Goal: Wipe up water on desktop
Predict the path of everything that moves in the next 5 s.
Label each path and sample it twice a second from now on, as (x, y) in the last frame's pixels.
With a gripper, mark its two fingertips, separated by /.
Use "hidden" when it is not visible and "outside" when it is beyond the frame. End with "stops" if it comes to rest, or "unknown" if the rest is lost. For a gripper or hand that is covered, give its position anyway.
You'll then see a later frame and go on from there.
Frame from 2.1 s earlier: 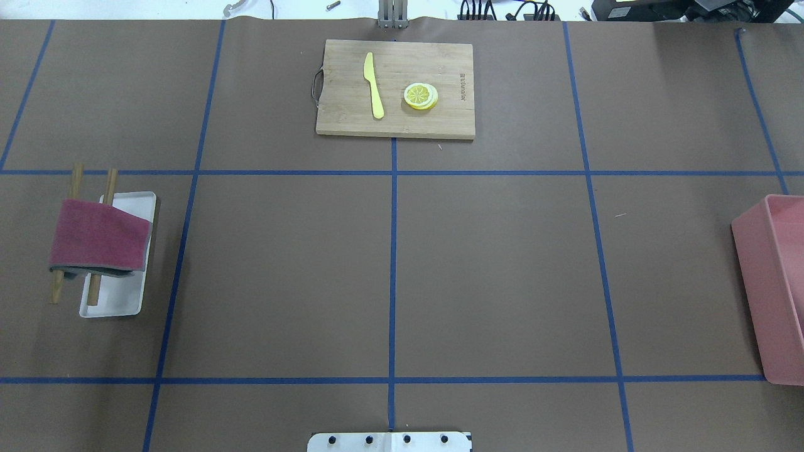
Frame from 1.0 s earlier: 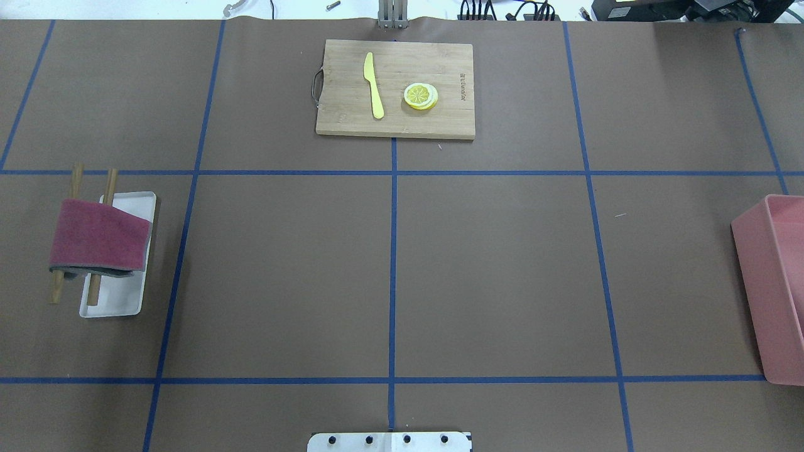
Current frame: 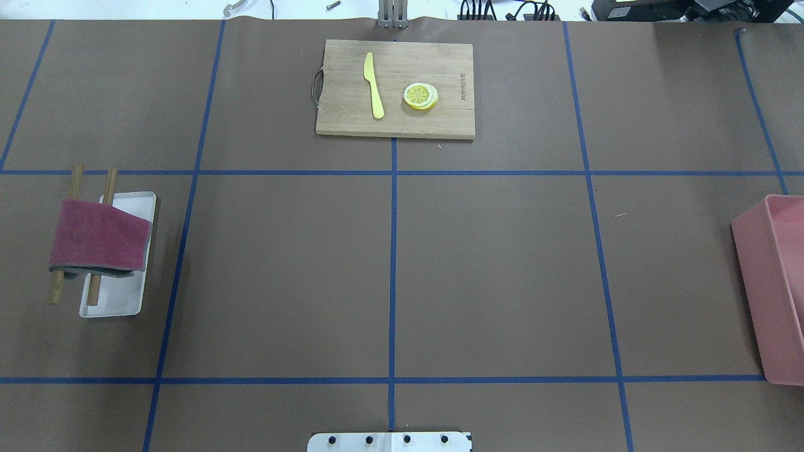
pink and grey cloth: (99, 237) (99, 237) (99, 237) (99, 237) (99, 237) (99, 237) (97, 237) (118, 219) (215, 179) (364, 181) (447, 191)
robot's left gripper: outside outside outside (8, 198)/(50, 194) (36, 222)/(74, 219) (56, 227)/(74, 226) (62, 224)/(69, 223) (86, 206)/(88, 206) (231, 157)/(233, 156) (381, 152)/(383, 151) (452, 170)/(454, 168)
robot's right gripper: outside outside outside outside outside outside outside outside (793, 178)/outside (707, 177)/(732, 156) (547, 172)/(580, 151)

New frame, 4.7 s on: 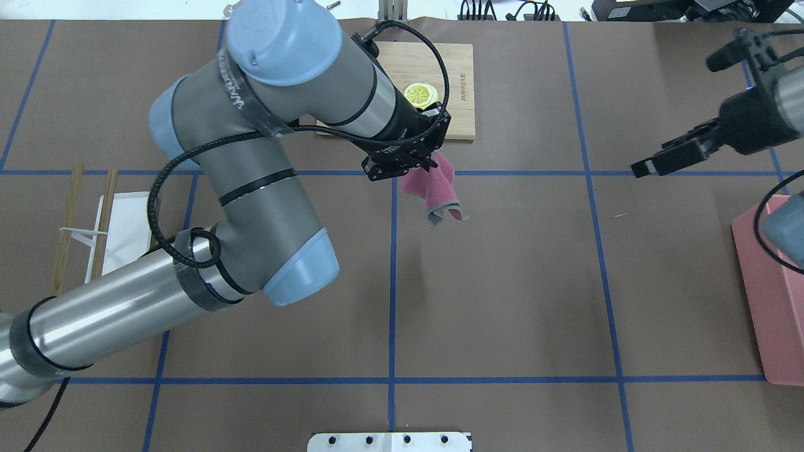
pink and grey cloth: (432, 187) (459, 195) (465, 195) (468, 192) (466, 191) (469, 189) (481, 196) (477, 256) (493, 298) (569, 273) (544, 266)
robot's left gripper: (427, 163)/(429, 161) (462, 168)/(463, 167) (469, 166)/(471, 164) (476, 163)/(478, 161) (478, 160)/(480, 158) (476, 155)/(479, 152) (404, 151)/(444, 108) (325, 134)/(369, 91) (286, 107)/(331, 67) (277, 94)/(323, 55) (273, 89)/(319, 49)
robot's right gripper: (637, 172)/(665, 152) (500, 181)/(534, 157) (458, 208)/(496, 180) (449, 215)/(484, 189) (456, 210)/(479, 193) (476, 206)/(479, 204) (536, 241)/(539, 239) (492, 300)/(495, 300) (481, 319)/(484, 318) (588, 280)/(591, 280) (523, 276)/(526, 275)

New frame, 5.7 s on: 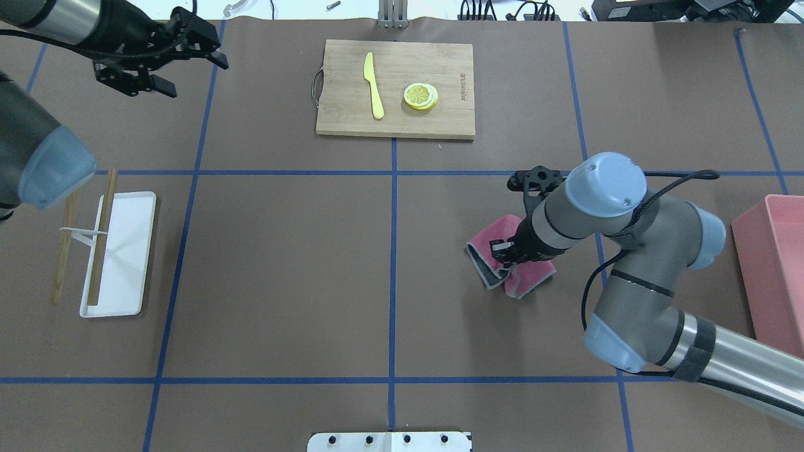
pink and grey cloth: (509, 256) (536, 250) (564, 244) (639, 225) (745, 217) hidden (800, 290) stops
robot's left gripper: (174, 88)/(221, 62) (64, 70)/(114, 55) outside/(38, 45) outside outside outside outside outside outside outside outside
robot's right gripper: (509, 263)/(512, 263) (612, 260)/(615, 259) (574, 270)/(577, 270) (639, 230)/(643, 230) outside outside outside outside outside outside outside

